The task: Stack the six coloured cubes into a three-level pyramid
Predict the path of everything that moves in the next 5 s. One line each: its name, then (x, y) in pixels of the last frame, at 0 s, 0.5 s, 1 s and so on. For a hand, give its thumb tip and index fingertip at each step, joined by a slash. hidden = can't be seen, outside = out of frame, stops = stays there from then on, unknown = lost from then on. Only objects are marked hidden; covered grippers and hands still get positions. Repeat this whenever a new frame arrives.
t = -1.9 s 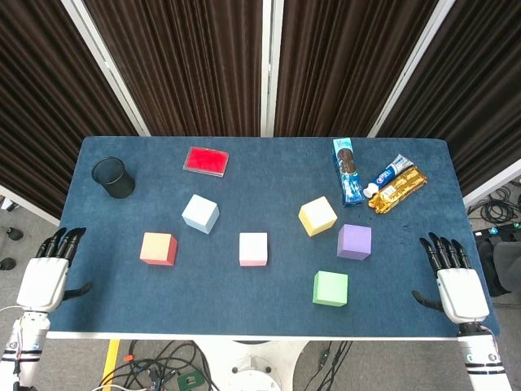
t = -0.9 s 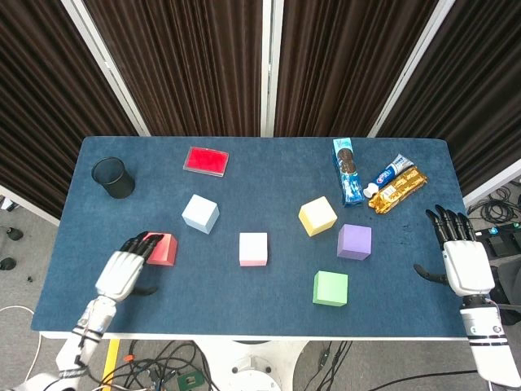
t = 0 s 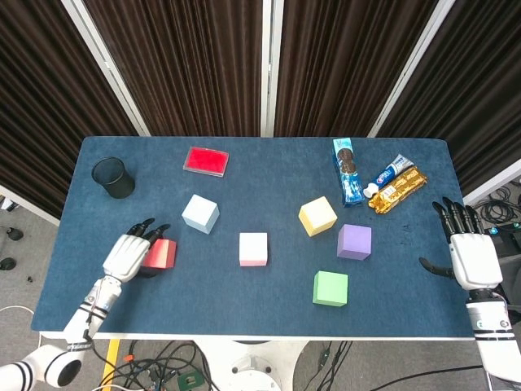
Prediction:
red cube: (159, 253) (186, 249) (209, 248) (219, 244) (219, 245) (225, 246) stops
left robot hand: (158, 273)/(169, 226) (183, 268)/(195, 229) (208, 264)/(222, 228) (220, 259)/(232, 224) (223, 259)/(231, 224) (230, 261)/(238, 225) (232, 264)/(242, 225) (231, 265)/(243, 225) (224, 267)/(238, 223) (189, 256)/(200, 208) (147, 245)/(152, 198)
right robot hand: (420, 259)/(433, 203) (423, 258)/(438, 202) (427, 260)/(444, 205) (430, 261)/(448, 206) (429, 261)/(446, 206) (432, 263)/(450, 207) (434, 263)/(452, 208) (432, 263)/(450, 208) (429, 263)/(446, 207) (420, 260)/(433, 204) (397, 253)/(402, 198)

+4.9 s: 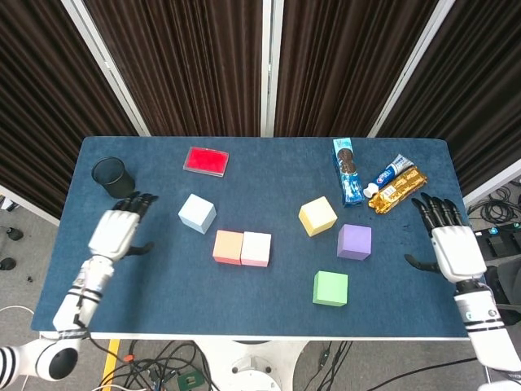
yellow cube: (317, 216) (317, 216) (317, 216) (313, 219) (302, 234) (295, 246) (286, 253) (289, 250) (287, 250) (285, 250) (283, 249)
left robot hand: (152, 244)/(158, 197) (127, 248)/(126, 200) (106, 251)/(101, 203) (107, 253)/(102, 204) (112, 254)/(108, 204) (111, 254)/(106, 205) (107, 256)/(102, 206) (107, 258)/(103, 208) stops
right robot hand: (405, 256)/(413, 200) (364, 242)/(357, 191) (328, 230)/(309, 185) (314, 233)/(294, 192) (304, 247)/(285, 204) (294, 260)/(279, 214) (283, 268)/(270, 221) (286, 265)/(274, 218) (282, 265)/(272, 218) (280, 265)/(270, 218) (277, 264)/(268, 218)

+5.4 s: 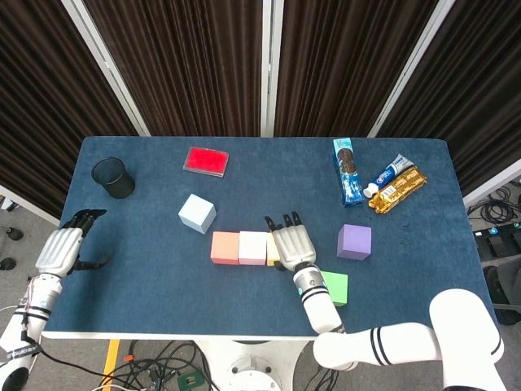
left robot hand: (109, 259)/(106, 211) (108, 259)/(106, 211) (110, 261)/(107, 212) (130, 270)/(131, 219) (185, 274)/(186, 224) (204, 272)/(205, 223) (211, 267)/(213, 217) (217, 264)/(218, 214) (221, 260)/(220, 212) stops
right robot hand: (275, 263)/(266, 218) (273, 262)/(262, 218) (274, 264)/(261, 218) (285, 254)/(274, 202) (338, 218)/(346, 157) (354, 217)/(366, 158) (359, 218)/(372, 160) (361, 218)/(375, 161) stops

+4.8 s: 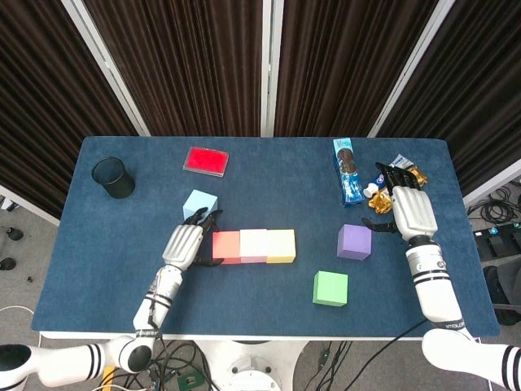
light blue cube: (200, 209) (200, 209) (200, 211) (200, 214) (200, 214) (199, 214) (201, 214) (206, 201) (214, 199) (218, 199) (219, 199)
left robot hand: (223, 260)/(222, 211) (224, 259)/(224, 212) (220, 259)/(221, 211) (211, 257)/(212, 203) (197, 243)/(198, 190) (193, 236)/(191, 189) (199, 237)/(199, 196) (205, 230)/(208, 185) (207, 225)/(209, 180) (205, 245)/(203, 195) (212, 259)/(208, 207)
right robot hand: (363, 219)/(376, 164) (362, 220)/(376, 165) (363, 220)/(376, 165) (365, 220)/(379, 165) (362, 220)/(376, 165) (363, 219)/(378, 164) (367, 218)/(383, 164) (369, 217)/(386, 164) (371, 216)/(388, 163) (373, 212)/(389, 160) (374, 211)/(391, 159)

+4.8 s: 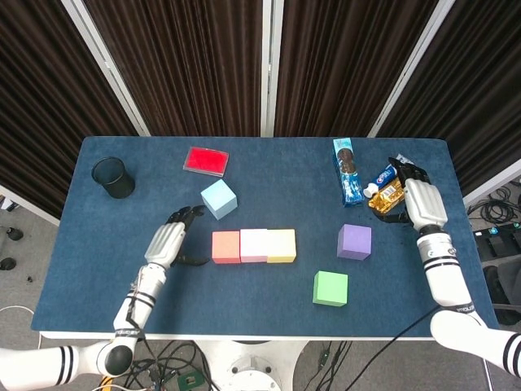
left robot hand: (209, 259)/(205, 206) (217, 260)/(212, 208) (223, 260)/(217, 209) (224, 258)/(217, 208) (224, 257)/(217, 207) (225, 257)/(219, 208) (225, 259)/(219, 210) (190, 251)/(182, 199) (134, 234)/(109, 184) (190, 216)/(173, 163) (210, 212)/(192, 164)
right robot hand: (373, 210)/(389, 159) (377, 211)/(394, 159) (380, 212)/(398, 160) (381, 213)/(399, 161) (381, 213)/(399, 162) (381, 213)/(399, 163) (380, 214)/(397, 163) (373, 212)/(385, 160) (343, 210)/(342, 154) (372, 212)/(379, 158) (377, 213)/(386, 162)

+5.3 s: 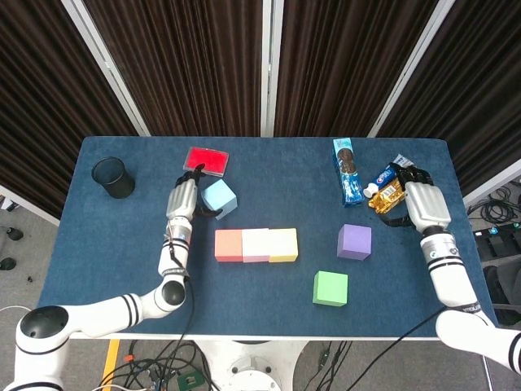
light blue cube: (219, 199) (219, 199) (225, 192) (232, 214) (241, 234) (246, 238) (243, 237) stops
left robot hand: (221, 210)/(204, 165) (224, 213)/(207, 170) (230, 206)/(213, 159) (232, 230)/(232, 175) (239, 251)/(247, 196) (243, 255)/(256, 200) (239, 253)/(254, 200) stops
right robot hand: (379, 214)/(391, 164) (382, 215)/(394, 165) (387, 213)/(398, 162) (386, 213)/(399, 160) (392, 213)/(407, 161) (395, 214)/(410, 164) stops

